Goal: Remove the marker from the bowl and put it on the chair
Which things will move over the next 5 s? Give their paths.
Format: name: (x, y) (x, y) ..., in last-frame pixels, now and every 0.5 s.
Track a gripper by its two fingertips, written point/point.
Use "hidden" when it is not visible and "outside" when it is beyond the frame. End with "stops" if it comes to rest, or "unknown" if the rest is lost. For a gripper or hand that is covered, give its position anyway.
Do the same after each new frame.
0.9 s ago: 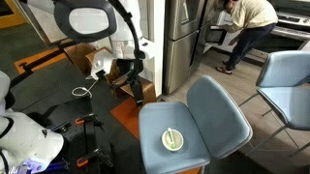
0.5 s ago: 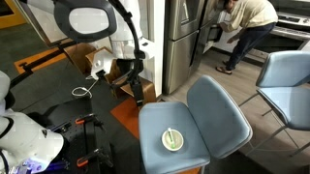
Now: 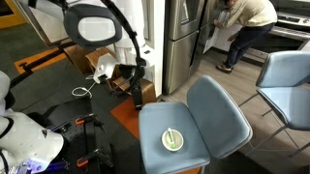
green and white marker: (171, 138) (171, 138) (171, 138) (171, 138) (171, 138) (171, 138) (171, 138) (172, 138) (174, 137) (175, 125) (173, 121)
gripper: (140, 108)/(136, 94) (143, 123)/(145, 108) (158, 130)/(164, 116) (164, 136)/(172, 124) (166, 141)/(176, 130) (167, 142)/(176, 132) (170, 143)/(177, 135) (171, 142)/(174, 138) (174, 141)/(175, 139) (178, 132)/(179, 130) (170, 116)/(172, 115)

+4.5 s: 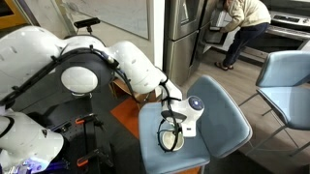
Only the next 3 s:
green and white marker: (175, 126) (173, 121) (171, 117) stops
gripper: (177, 133)/(179, 131) (170, 117)/(172, 116) (169, 116)/(170, 115) (171, 117)/(173, 116) (171, 118)/(176, 116) (172, 120)/(181, 115) (182, 118)/(187, 110)

